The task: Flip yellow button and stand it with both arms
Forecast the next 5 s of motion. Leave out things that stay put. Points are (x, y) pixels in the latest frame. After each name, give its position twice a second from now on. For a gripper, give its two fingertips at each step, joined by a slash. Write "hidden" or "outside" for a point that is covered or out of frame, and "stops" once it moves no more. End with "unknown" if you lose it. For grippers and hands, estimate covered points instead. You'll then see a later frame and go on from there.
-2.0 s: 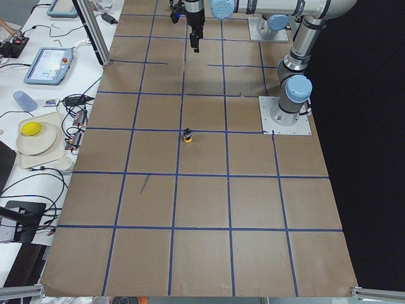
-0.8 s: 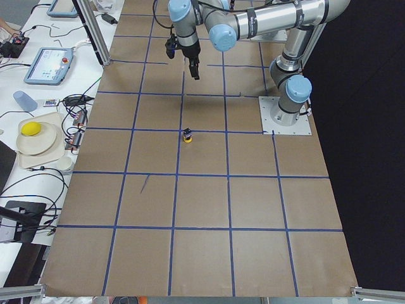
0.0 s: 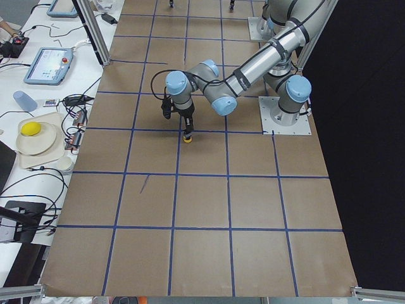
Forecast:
robot's left gripper: (192, 129)/(191, 116) (190, 135)/(189, 123) (190, 137)/(189, 126) (189, 137)/(187, 126) (188, 136)/(187, 129) (190, 124)/(190, 119) (190, 77)/(189, 71) (187, 33)/(186, 26) (193, 13)/(192, 7) (198, 2)/outside outside

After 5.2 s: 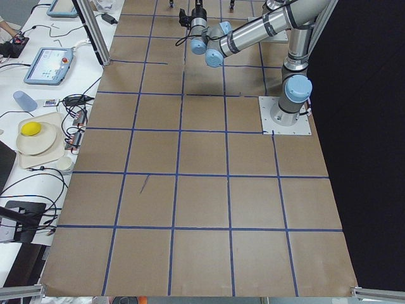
robot's left gripper: outside outside outside outside outside (194, 11)/outside (185, 29)/(187, 11) (190, 42)/(191, 26) (195, 51)/(196, 39) stops
robot's right gripper: outside outside outside outside outside outside outside outside outside outside (200, 0)/outside

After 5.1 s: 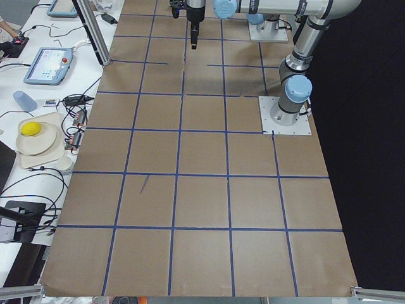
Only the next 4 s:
robot's right gripper: (200, 1)/outside (200, 3)/(197, 1) (201, 5)/(199, 2) (201, 5)/(199, 2) (203, 4)/outside outside outside outside outside

